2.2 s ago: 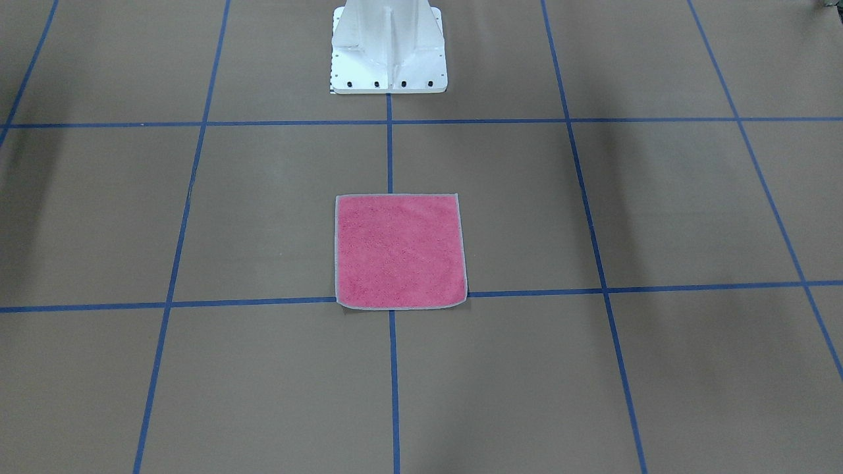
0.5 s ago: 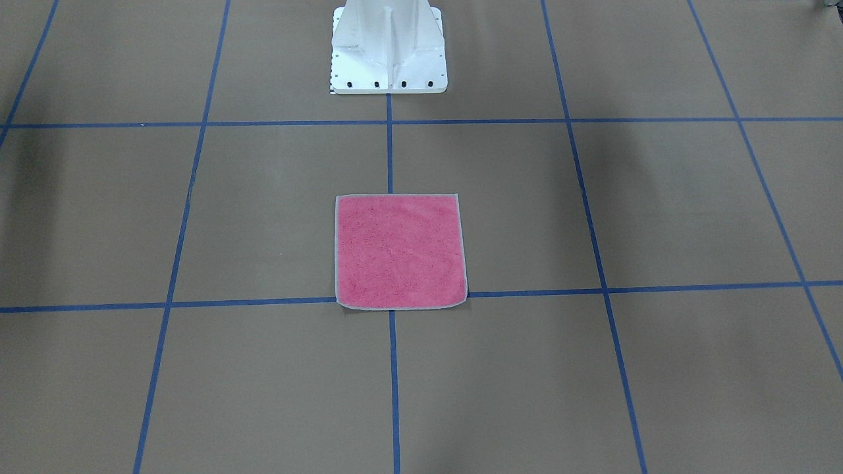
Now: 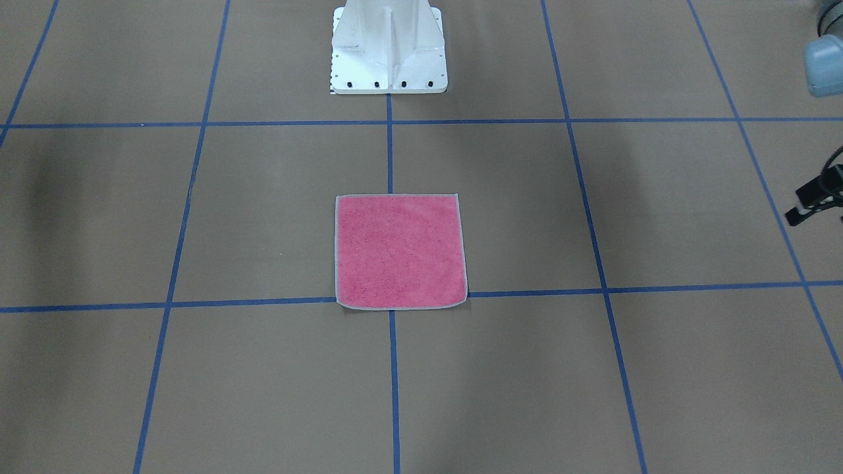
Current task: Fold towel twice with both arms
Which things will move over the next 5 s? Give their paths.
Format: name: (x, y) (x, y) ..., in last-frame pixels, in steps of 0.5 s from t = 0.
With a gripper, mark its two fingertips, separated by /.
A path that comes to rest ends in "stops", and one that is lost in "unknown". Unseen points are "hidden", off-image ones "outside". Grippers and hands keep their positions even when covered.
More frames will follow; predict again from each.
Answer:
robot's left gripper: (842, 224)/(791, 221) (656, 223)/(614, 223) (564, 209)/(527, 215) (495, 192)/(460, 198) (468, 198)/(433, 204) (464, 202)/(430, 208) (463, 201)/(429, 207) (462, 200)/(429, 206) (459, 198)/(427, 204) stops
robot's right gripper: outside (5, 241)/outside (140, 249)/(98, 248) (248, 223)/(213, 224) (272, 212)/(237, 214) (278, 210)/(242, 213) stops

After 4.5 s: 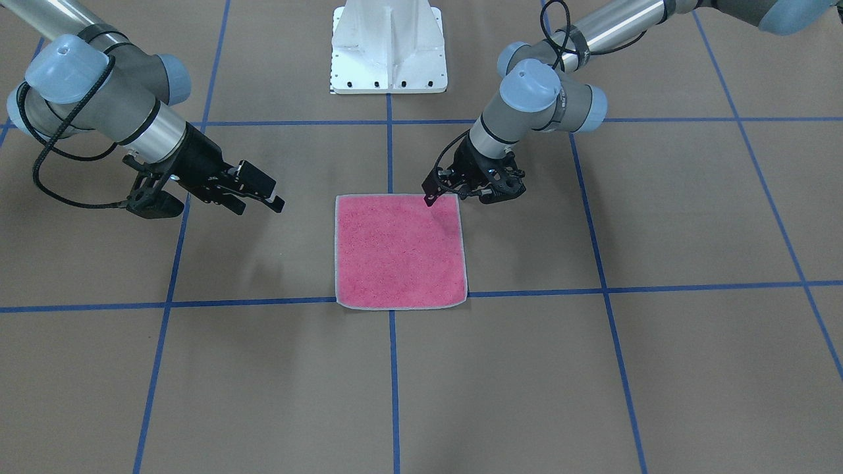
robot's left gripper: (457, 198)/(427, 203) (455, 198)/(427, 203) (453, 198)/(428, 203) (450, 199)/(430, 203) (446, 200)/(432, 203) (435, 200)/(434, 200) stops
robot's right gripper: (281, 210)/(245, 213) (281, 210)/(245, 213) (281, 210)/(245, 213) (281, 211)/(245, 213) (280, 212)/(244, 214) (280, 212)/(244, 214) (293, 205)/(258, 207) (334, 194)/(298, 195) (356, 202)/(320, 201) stops

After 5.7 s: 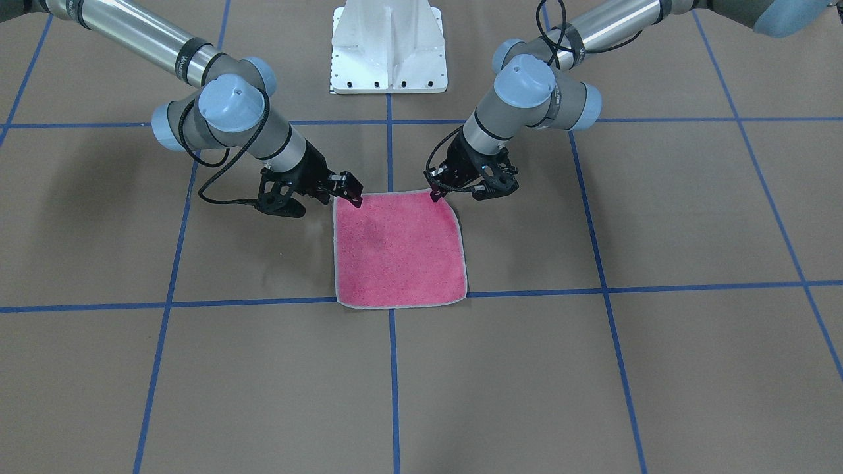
pink and grey towel: (399, 250) (399, 250) (399, 250) (399, 249) (399, 248) (399, 250) (399, 253) (399, 256) (399, 262) (399, 267) (400, 270)
robot's left gripper: (433, 199)/(433, 199) (434, 199)/(433, 200) (434, 199)/(433, 200) (433, 198)/(432, 198) (427, 192)/(426, 192) (429, 198)/(428, 198) (434, 209)/(433, 209) (438, 215)/(438, 215) (442, 226)/(442, 226) (441, 236)/(441, 236) (443, 238)/(442, 239)
robot's right gripper: (360, 205)/(330, 202) (358, 207)/(330, 205) (352, 208)/(339, 206) (347, 206)/(347, 206) (351, 204)/(351, 204) (351, 207)/(350, 207) (346, 218)/(345, 218) (343, 230)/(342, 230) (345, 239)/(345, 239) (341, 253)/(340, 253) (342, 264)/(342, 264)

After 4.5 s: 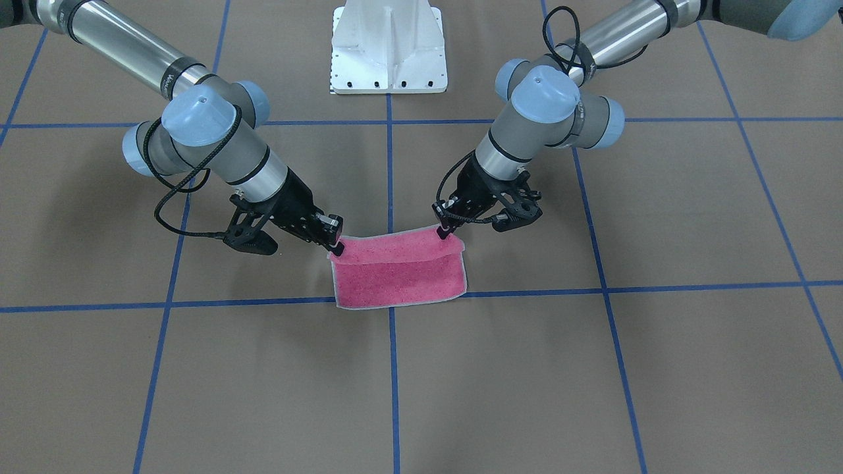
robot's left gripper: (441, 236)/(441, 236) (443, 238)/(442, 239) (445, 240)/(444, 241) (447, 244)/(446, 244) (436, 250)/(436, 250) (436, 253)/(435, 254) (438, 254)/(435, 255) (457, 247)/(423, 258) (483, 254)/(448, 268) (522, 256)/(489, 271) (528, 256)/(495, 271)
robot's right gripper: (341, 254)/(340, 253) (342, 264)/(342, 264) (339, 273)/(338, 272) (344, 278)/(343, 278) (346, 277)/(345, 277) (347, 277)/(347, 277) (354, 278)/(338, 276) (361, 277)/(324, 271) (365, 273)/(327, 267) (373, 263)/(335, 257) (376, 264)/(339, 258)

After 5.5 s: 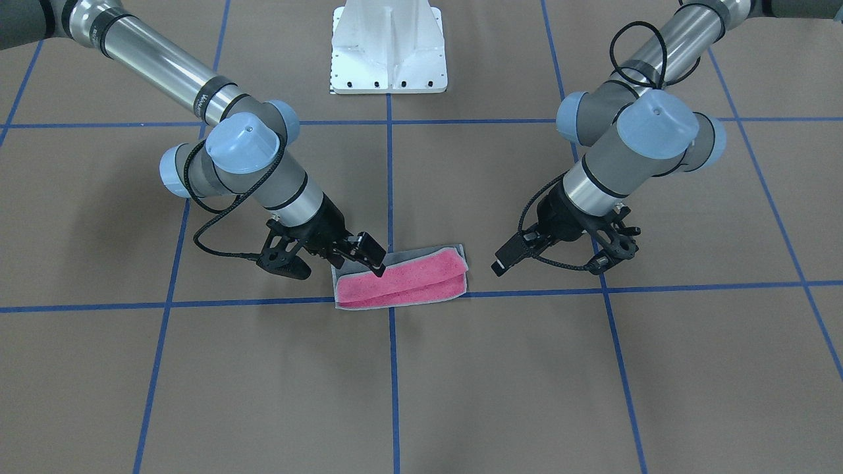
robot's left gripper: (529, 256)/(496, 272) (529, 256)/(497, 271) (530, 256)/(497, 272) (533, 256)/(501, 272) (533, 256)/(501, 272) (539, 254)/(507, 270) stops
robot's right gripper: (382, 274)/(343, 267) (383, 286)/(345, 277) (387, 290)/(348, 280) (392, 296)/(353, 286) (388, 312)/(349, 301) (394, 320)/(353, 308) (397, 322)/(356, 310) (399, 308)/(359, 297) (392, 294)/(353, 281) stops

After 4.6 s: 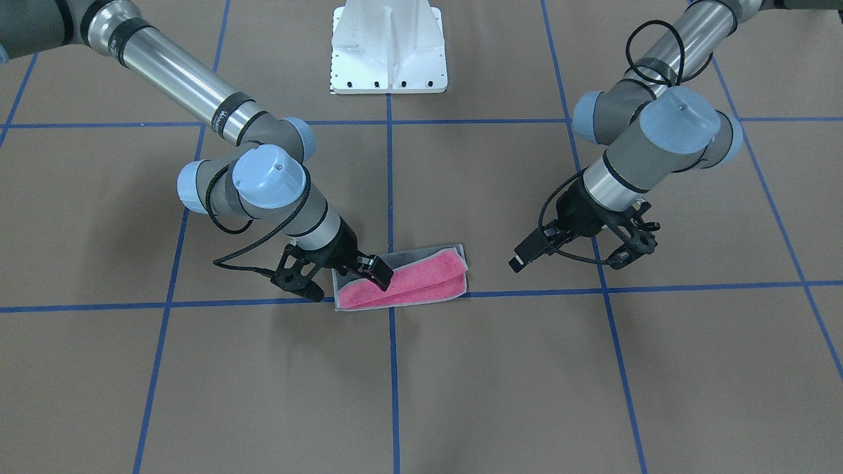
robot's left gripper: (544, 253)/(514, 268) (545, 253)/(514, 268) (546, 253)/(515, 268) (547, 254)/(516, 269) (549, 255)/(519, 270) (550, 255)/(519, 270) (544, 251)/(513, 265) (516, 240)/(483, 251) (467, 230)/(433, 236) (456, 250)/(422, 256) (460, 257)/(426, 263)
robot's right gripper: (387, 288)/(349, 274) (390, 296)/(351, 282) (389, 306)/(354, 293) (376, 312)/(370, 310) (374, 325)/(365, 321) (381, 334)/(345, 318) (382, 351)/(342, 331) (358, 376)/(315, 354) (338, 388)/(294, 365) (333, 385)/(289, 363) (330, 383)/(287, 362)

